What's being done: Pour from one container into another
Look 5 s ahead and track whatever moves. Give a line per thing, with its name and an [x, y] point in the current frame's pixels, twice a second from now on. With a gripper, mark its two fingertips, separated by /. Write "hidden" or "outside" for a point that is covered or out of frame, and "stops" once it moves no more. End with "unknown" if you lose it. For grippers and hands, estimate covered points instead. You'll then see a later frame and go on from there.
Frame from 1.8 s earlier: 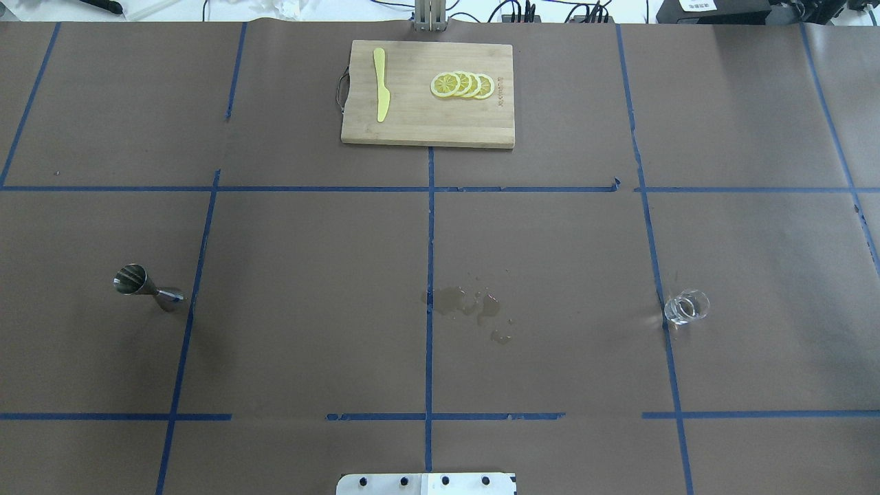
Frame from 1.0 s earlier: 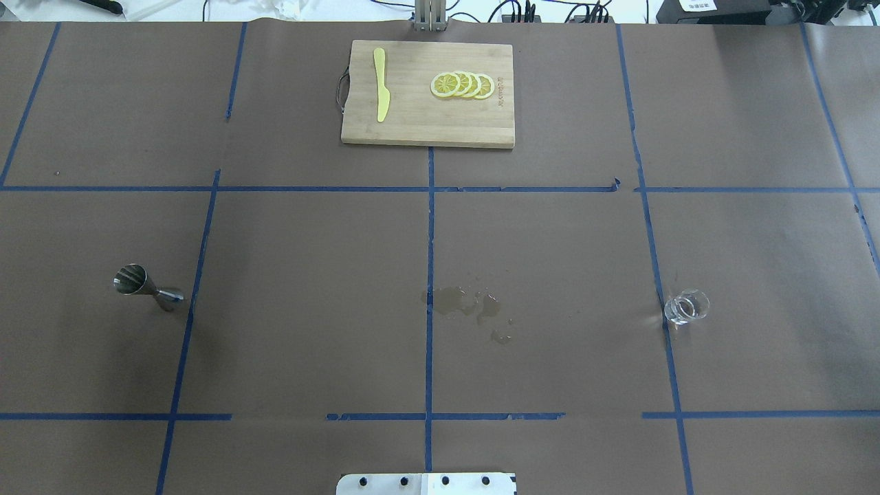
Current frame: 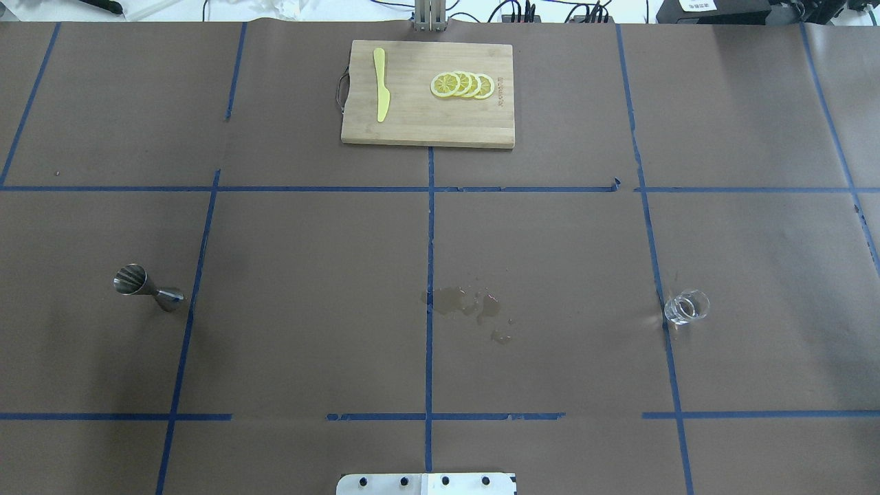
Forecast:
robot's left gripper: outside outside/[20, 256] [19, 277]/[47, 306] [79, 313]/[112, 337] [89, 310]/[129, 329] [98, 301]/[144, 320] [123, 298]/[170, 314] [132, 294]/[179, 311] [125, 288]/[173, 304] [126, 273]/[175, 287] [133, 270]/[179, 284]

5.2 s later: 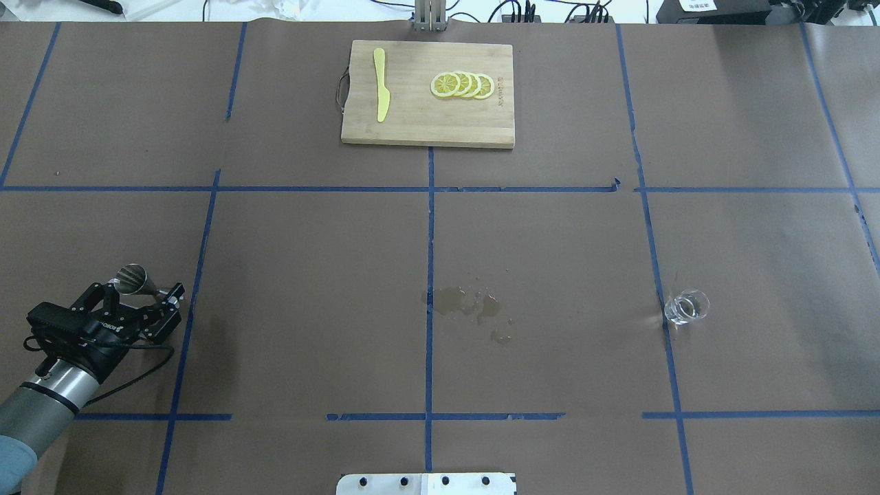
steel jigger: [147, 286] [147, 286] [143, 283] [135, 282] [148, 267] [173, 253] [205, 244] [235, 239] stops
robot's left gripper: [136, 271]/[180, 285] [141, 271]/[179, 284] [151, 270]/[168, 276] [150, 272]/[161, 277] [167, 258]/[178, 263] [193, 242]/[203, 248] [237, 232]/[247, 238] [253, 230]/[263, 236] stops
robot's right gripper: outside outside outside outside outside [816, 205]/[858, 188] [774, 216]/[814, 201] [724, 253]/[769, 242] [682, 283]/[735, 276] [675, 302]/[730, 299] [677, 313]/[732, 310]

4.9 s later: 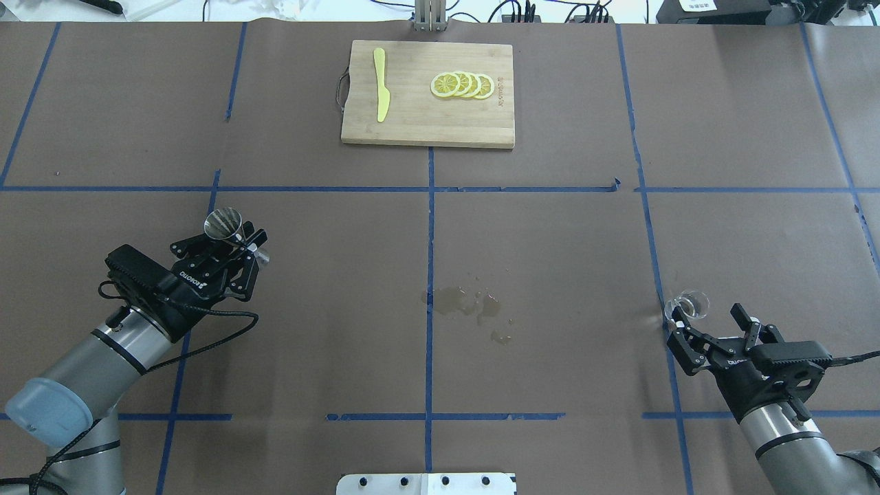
robot's right gripper: [677, 311]/[731, 309] [676, 318]/[730, 315] [669, 324]/[722, 321] [660, 328]/[712, 324] [655, 330]/[707, 326] [661, 325]/[712, 322] [664, 318]/[715, 316] [658, 314]/[709, 312] [655, 307]/[706, 305] [644, 297]/[687, 296] [654, 291]/[682, 290]

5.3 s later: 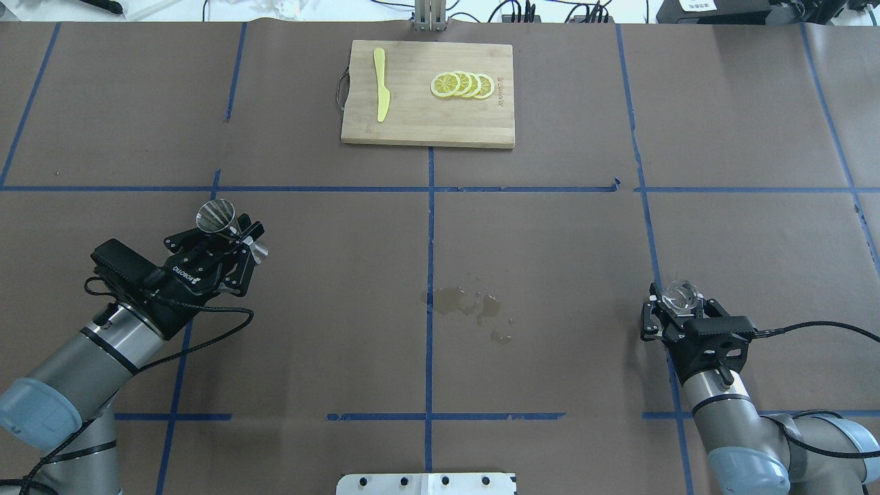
steel jigger: [231, 230] [237, 232] [277, 227] [323, 222] [352, 225] [370, 235] [406, 238] [436, 235] [446, 234] [452, 234] hidden
small clear glass cup: [679, 298] [645, 281] [580, 268] [514, 265] [455, 267] [460, 248] [473, 218] [482, 197] [489, 182] [494, 178] [496, 181]
robot's left gripper: [251, 219]/[261, 225] [254, 221]/[265, 227] [295, 218]/[306, 224] [344, 209]/[355, 216] [364, 221]/[374, 228] [378, 235]/[388, 242] [415, 237]/[424, 246] [446, 233]/[455, 241] [452, 233]/[461, 241] [465, 229]/[474, 237] [469, 227]/[478, 236]
robot's right gripper: [652, 287]/[680, 285] [625, 271]/[654, 268] [552, 258]/[581, 254] [489, 254]/[521, 249] [433, 259]/[467, 252] [440, 242]/[475, 232] [460, 214]/[493, 202] [472, 196]/[505, 183] [480, 182]/[514, 167] [483, 184]/[517, 167] [488, 187]/[519, 168]

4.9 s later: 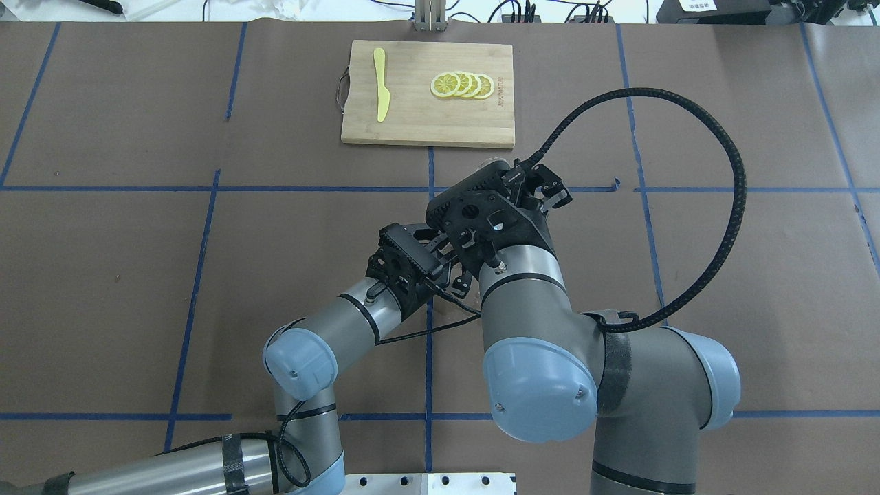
robot's left gripper: [469, 228]/[478, 236] [471, 225]/[480, 234] [471, 224]/[480, 233] [471, 224]/[481, 232] [472, 223]/[482, 231] [474, 222]/[483, 231] [474, 222]/[484, 230] [475, 221]/[484, 229] [475, 220]/[484, 229] [475, 217]/[484, 226] [458, 182]/[468, 190]
robot's right gripper: [486, 187]/[518, 168] [491, 190]/[520, 169] [489, 190]/[515, 166] [494, 188]/[517, 162] [499, 180]/[521, 152] [504, 174]/[525, 145] [510, 172]/[529, 142] [511, 172]/[529, 142] [509, 172]/[527, 143] [489, 170]/[516, 147] [492, 164]/[525, 148]

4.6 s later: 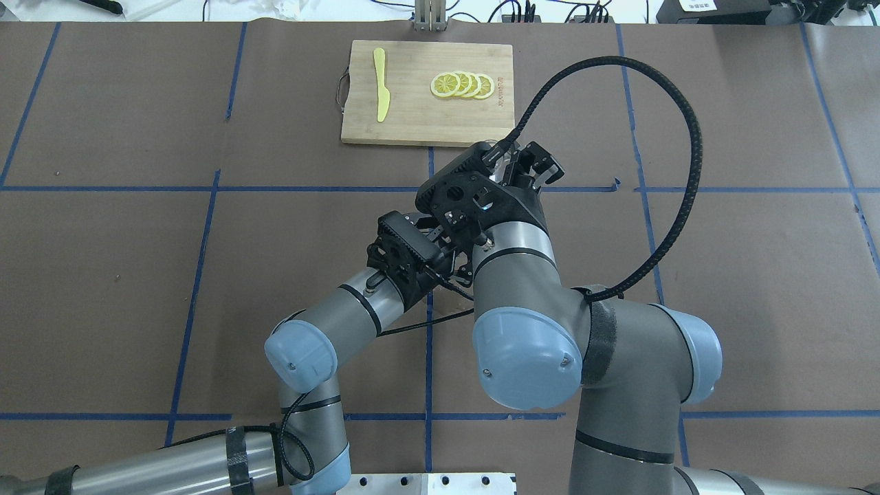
steel jigger: hidden [404, 138] [332, 140] [201, 155] [69, 195] [27, 212] [49, 224] [72, 242] [87, 256] [94, 261] [97, 264]
small clear glass cup: [494, 164] hidden hidden [608, 176] [607, 177] [606, 181] [605, 185] stops
robot's left gripper: [474, 214]/[484, 222] [446, 163]/[456, 171] [353, 115]/[364, 122] [213, 147]/[224, 152] [76, 192]/[88, 196] [38, 200]/[50, 202] [63, 214]/[74, 215] [86, 231]/[98, 233] [101, 247]/[112, 249] [107, 251]/[118, 253] [112, 252]/[123, 254]
robot's right gripper: [485, 169]/[514, 148] [502, 163]/[536, 149] [559, 169]/[594, 162] [587, 179]/[620, 173] [588, 180]/[621, 174] [588, 183]/[620, 178] stops

